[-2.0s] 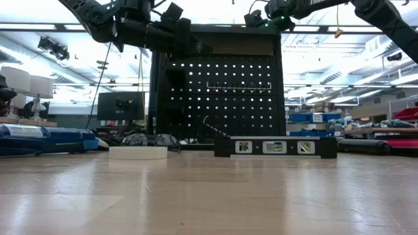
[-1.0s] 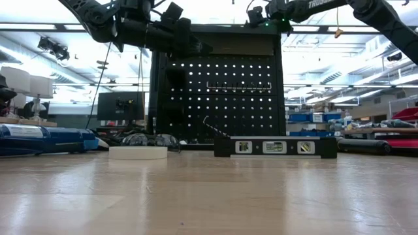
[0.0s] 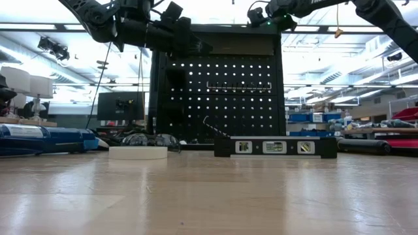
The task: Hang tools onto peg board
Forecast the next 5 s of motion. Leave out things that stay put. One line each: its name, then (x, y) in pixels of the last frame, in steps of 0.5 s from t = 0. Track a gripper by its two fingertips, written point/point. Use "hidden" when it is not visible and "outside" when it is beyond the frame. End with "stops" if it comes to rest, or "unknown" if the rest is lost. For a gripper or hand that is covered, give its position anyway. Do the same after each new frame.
robot's right gripper: (234, 42)/(236, 47) (235, 45)/(235, 46) (234, 38)/(234, 38) (229, 25)/(230, 29) (232, 37)/(233, 41) (229, 28)/(230, 30) (233, 33)/(236, 35) (241, 39)/(244, 40) (253, 43)/(254, 43) (241, 32)/(241, 33) (240, 13)/(241, 14)

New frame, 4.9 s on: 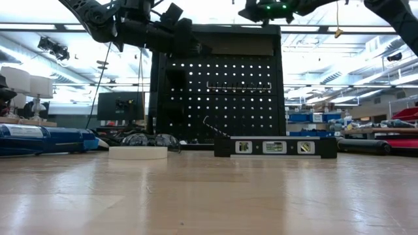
robot's left gripper: (207, 52)/(211, 50) (213, 41)/(216, 39) (214, 40)/(217, 38) (214, 39)/(217, 37) (213, 40)/(217, 37) (213, 39)/(217, 37) (214, 37)/(217, 35) (211, 41)/(216, 38) (212, 5)/(215, 3) outside (199, 13)/(200, 12)
robot's right gripper: (239, 12)/(240, 12) (252, 18)/(252, 18) (252, 28)/(252, 28) (244, 38)/(244, 37) (243, 32)/(243, 32) (247, 41)/(247, 41) (235, 29)/(235, 29) (235, 24)/(237, 26) (249, 11)/(250, 12) (251, 19)/(252, 21) (244, 15)/(245, 16)

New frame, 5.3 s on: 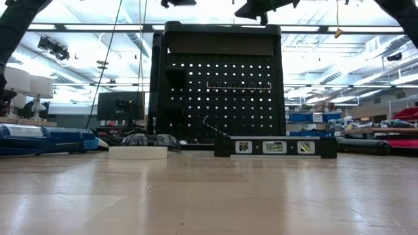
robot's left gripper: (196, 4)/(197, 3) outside outside outside outside outside outside stops
robot's right gripper: (235, 12)/(236, 13) (236, 9)/(236, 10) (234, 17)/(235, 19) (224, 17)/(226, 20) (219, 13)/(222, 18) (225, 37)/(231, 41) (219, 35)/(224, 40) (229, 46)/(234, 50) (228, 43)/(233, 47) (231, 41)/(235, 45) (230, 39)/(234, 43)

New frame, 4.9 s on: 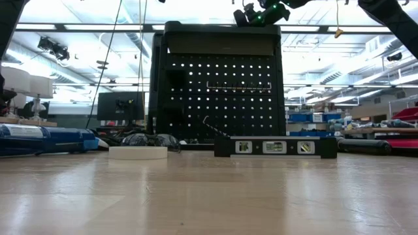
robot's right gripper: (230, 39)/(234, 43) (231, 24)/(235, 28) (217, 23)/(220, 27) (227, 41)/(231, 46) (230, 43)/(233, 46) (232, 40)/(236, 44) (231, 37)/(234, 41) (219, 21)/(222, 25) (223, 35)/(226, 39) (231, 43)/(234, 46) (233, 37)/(236, 41)

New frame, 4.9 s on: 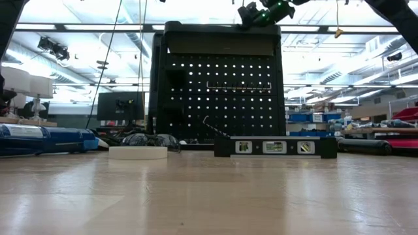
robot's left gripper: outside outside (210, 11)/(211, 10) (222, 19)/(223, 19) (224, 27)/(224, 27) (223, 27)/(224, 27) (222, 27)/(223, 26) (222, 26)/(223, 25) stops
robot's right gripper: (232, 40)/(235, 43) (230, 32)/(234, 37) (231, 33)/(234, 37) (228, 31)/(232, 36) (226, 29)/(229, 34) (225, 29)/(228, 31) (225, 30)/(228, 31) (226, 31)/(230, 31) (225, 29)/(227, 28) (223, 26)/(225, 25) (224, 26)/(224, 26)

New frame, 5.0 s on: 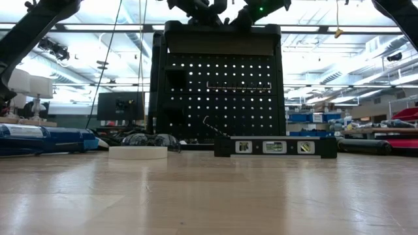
robot's left gripper: (225, 25)/(226, 24) (226, 22)/(226, 21) (225, 22)/(226, 22) (225, 23)/(226, 22) (225, 22)/(225, 22) (225, 21)/(225, 21) (224, 22)/(225, 22) (224, 24)/(225, 23) (225, 22)/(226, 22) (221, 15)/(221, 15) (207, 8)/(208, 7)
robot's right gripper: (224, 26)/(224, 26) (223, 27)/(224, 26) (223, 29)/(225, 29) (226, 30)/(229, 30) (230, 33)/(234, 33) (234, 37)/(238, 37) (236, 38)/(241, 39) (237, 39)/(242, 40) (237, 41)/(240, 42) (234, 34)/(237, 35) (233, 21)/(236, 22)

